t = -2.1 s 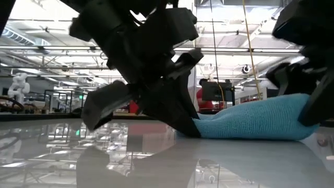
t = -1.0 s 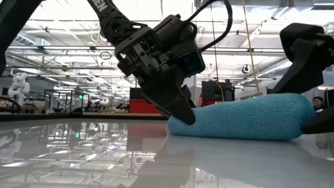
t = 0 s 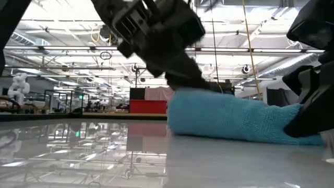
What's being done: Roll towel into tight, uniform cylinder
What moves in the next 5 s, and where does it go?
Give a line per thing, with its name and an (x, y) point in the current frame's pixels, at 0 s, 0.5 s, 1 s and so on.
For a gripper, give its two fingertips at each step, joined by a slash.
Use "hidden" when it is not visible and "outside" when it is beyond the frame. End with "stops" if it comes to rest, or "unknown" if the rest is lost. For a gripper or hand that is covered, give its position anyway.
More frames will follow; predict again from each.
blue rolled towel: (241, 118) (251, 116) (254, 117) (258, 120) (259, 121) (257, 115) (249, 111) (247, 110) (251, 108) (253, 111) (255, 116)
robot's left gripper: (207, 88)/(199, 76) (204, 84)/(189, 95) (225, 88)/(209, 114) (218, 115)/(202, 136) (206, 131)/(203, 134) (201, 127)/(200, 127) (209, 100)/(207, 99) (197, 108)/(195, 106) (207, 94)/(205, 93) (206, 93)/(204, 91) (207, 100)/(205, 93)
robot's right gripper: (292, 139)/(291, 138) (292, 115)/(291, 115) (292, 120)/(291, 121) (294, 120)/(293, 121) (302, 115)/(291, 121) outside/(303, 82) outside/(287, 66) (296, 95)/(265, 77) (303, 115)/(275, 99) (315, 131)/(310, 130) (321, 141)/(319, 141)

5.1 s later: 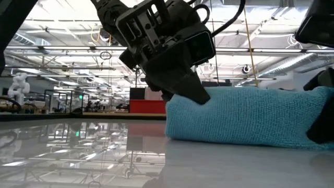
blue rolled towel: (256, 118) (256, 118) (256, 118) (263, 120) (266, 119) (261, 115) (256, 112) (252, 113) (247, 113) (241, 114) (223, 113)
robot's left gripper: (208, 105)/(206, 98) (212, 99)/(202, 85) (207, 77)/(189, 85) (204, 113)/(184, 133) (201, 132)/(195, 137) (190, 127)/(188, 126) (195, 107)/(194, 106) (195, 96)/(194, 94) (195, 89)/(194, 87) (197, 93)/(185, 79) (187, 59)/(161, 55)
robot's right gripper: (319, 142)/(317, 142) (322, 148)/(321, 148) (324, 147)/(322, 148) (324, 147)/(323, 147) (330, 143)/(324, 144) outside outside/(299, 56) (327, 118)/(279, 98) (309, 142)/(299, 136) outside (289, 139)/(287, 139)

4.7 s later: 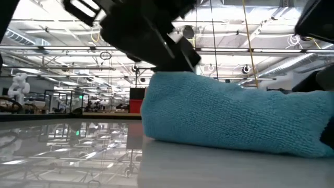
blue rolled towel: (239, 115) (213, 112) (209, 110) (205, 108) (201, 107) (197, 109) (190, 114) (186, 118) (187, 119) (187, 123) (181, 120)
robot's left gripper: (196, 80)/(174, 61) (185, 64)/(157, 73) (171, 125)/(144, 138) (169, 132)/(158, 136) (171, 128)/(167, 128) (171, 109)/(167, 107) (166, 100)/(162, 97) (174, 105)/(159, 95) (166, 82)/(144, 76) (168, 124)/(151, 126) (156, 81)/(140, 78)
robot's right gripper: (330, 154)/(326, 154) (268, 126)/(266, 126) (237, 104)/(236, 106) (239, 77)/(234, 96) outside/(232, 22) (227, 63)/(210, 69) (218, 125)/(208, 118) (220, 133)/(214, 129) (209, 129)/(207, 124) (207, 128)/(206, 125) (203, 133)/(203, 128)

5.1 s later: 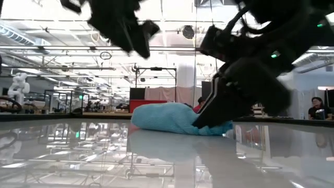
blue rolled towel: (179, 119) (169, 118) (170, 115) (173, 114) stops
robot's left gripper: (150, 65)/(134, 60) (124, 10)/(108, 1) (97, 1)/outside (91, 1)/outside (93, 28)/(87, 22) (96, 51)/(94, 44) (98, 60)/(98, 55) stops
robot's right gripper: (201, 134)/(201, 129) (190, 136)/(189, 131) (194, 120)/(190, 115) (195, 65)/(190, 66) (257, 21)/(245, 27) (273, 25)/(259, 34) (276, 53)/(262, 58) (274, 58)/(261, 63) stops

